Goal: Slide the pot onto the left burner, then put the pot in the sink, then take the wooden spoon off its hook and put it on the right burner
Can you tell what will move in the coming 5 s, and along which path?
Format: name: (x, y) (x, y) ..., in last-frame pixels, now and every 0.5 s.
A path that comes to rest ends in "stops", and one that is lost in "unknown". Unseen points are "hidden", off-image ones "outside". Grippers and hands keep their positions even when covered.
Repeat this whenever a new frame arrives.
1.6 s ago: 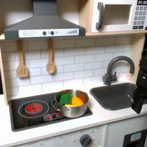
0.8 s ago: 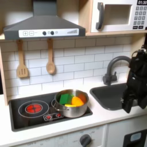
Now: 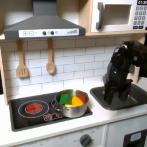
green block: (66, 99) (66, 99) (66, 99) (66, 100) (66, 100) (66, 100) (65, 100) (65, 101) (64, 101) (63, 101) (63, 102)
gripper: (115, 98) (103, 93) (91, 90) (76, 89) (68, 91) (67, 94) (66, 97) (66, 98) (66, 99) (66, 95) (67, 90)

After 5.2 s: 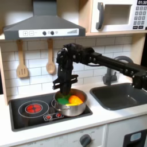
steel pot: (70, 102) (70, 102) (70, 102) (70, 102) (70, 102) (72, 103) (73, 103) (75, 104) (76, 104) (76, 105) (74, 105)
green block: (63, 102) (63, 102) (63, 102) (63, 102) (63, 102) (65, 102) (67, 102) (69, 103) stops
orange toy carrot: (75, 100) (75, 100) (75, 100) (75, 100) (75, 100) (77, 101) (78, 101) (80, 102) (81, 102) (81, 103) (80, 104)
gripper: (64, 91) (58, 92) (59, 99) (59, 105) (56, 108) (55, 115) (56, 114) (55, 106) (55, 101) (54, 101) (53, 104)

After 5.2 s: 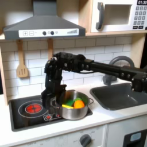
steel pot: (74, 105) (71, 105) (65, 105) (58, 106) (52, 106) (47, 105) (42, 105) (40, 105) (40, 105) (40, 105) (39, 106)
green block: (69, 103) (66, 103) (61, 103) (54, 104) (49, 104) (44, 103) (39, 103) (36, 103) (36, 104) (35, 104) (33, 104)
orange toy carrot: (79, 104) (76, 103) (70, 103) (64, 105) (59, 104) (54, 103) (50, 103) (48, 102) (48, 102) (47, 103) (46, 104)
gripper: (52, 102) (51, 103) (52, 107) (44, 105) (36, 103) (28, 104) (28, 102) (35, 94) (43, 97) (44, 100) (43, 102)

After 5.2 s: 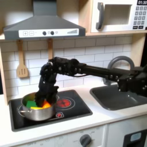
steel pot: (38, 106) (38, 108) (38, 109) stops
green block: (32, 105) (32, 106) (32, 107) stops
gripper: (44, 103) (45, 103) (44, 99) (45, 97) (43, 99) (44, 104) (44, 105) (45, 105) (45, 104) (45, 102) (45, 99)

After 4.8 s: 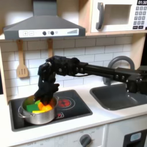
gripper: (45, 100) (44, 98) (41, 100) (43, 104) (44, 107) (44, 107) (45, 104) (44, 99) (44, 101) (48, 95) (53, 89)

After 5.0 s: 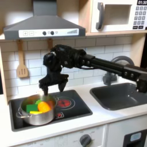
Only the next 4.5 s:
gripper: (53, 89) (53, 85) (52, 80) (52, 76) (52, 69) (53, 64) (52, 63) (52, 62) (52, 59) (51, 58)

